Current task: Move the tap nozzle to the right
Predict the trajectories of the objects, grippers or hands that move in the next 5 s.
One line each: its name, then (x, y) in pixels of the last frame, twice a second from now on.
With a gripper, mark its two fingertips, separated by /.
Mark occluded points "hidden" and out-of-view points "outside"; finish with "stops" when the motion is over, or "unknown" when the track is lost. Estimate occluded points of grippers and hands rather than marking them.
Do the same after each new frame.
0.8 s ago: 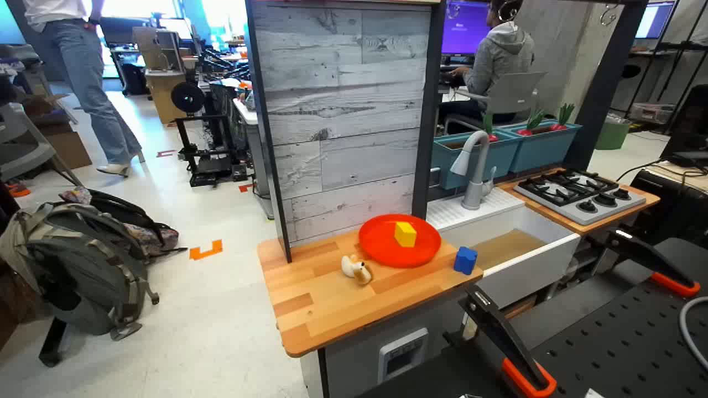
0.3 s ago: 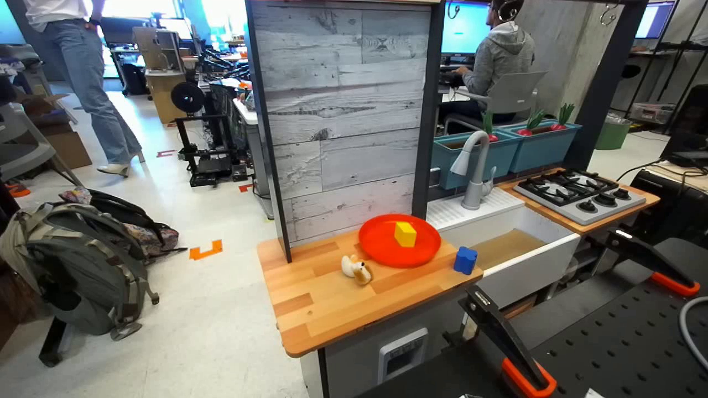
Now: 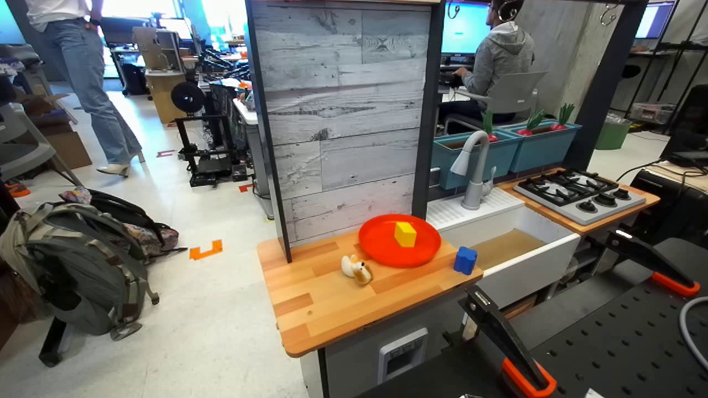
gripper: outside outside (539, 20)/(476, 3) (530, 83)/(479, 67) (528, 87)/(478, 72) (525, 104)/(479, 87) (514, 138)/(476, 122) (495, 153)/(464, 140) (477, 152)/(467, 148) (481, 154)/(472, 151) (500, 154)/(490, 154)

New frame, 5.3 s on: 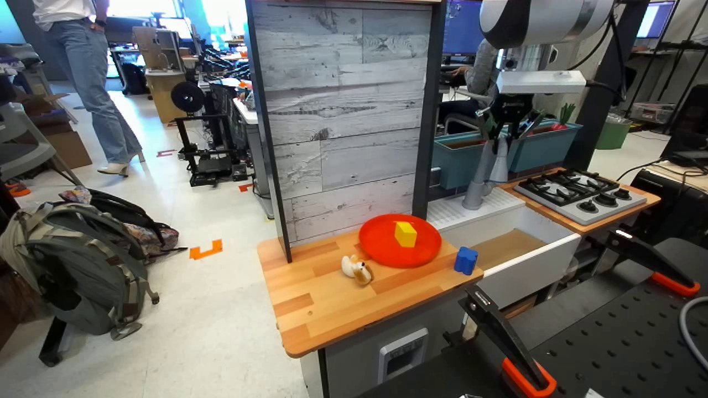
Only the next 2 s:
gripper: (505, 154)/(496, 154) (514, 150)/(500, 153) (534, 143)/(500, 151) (533, 135)/(495, 144) (526, 121)/(485, 128)

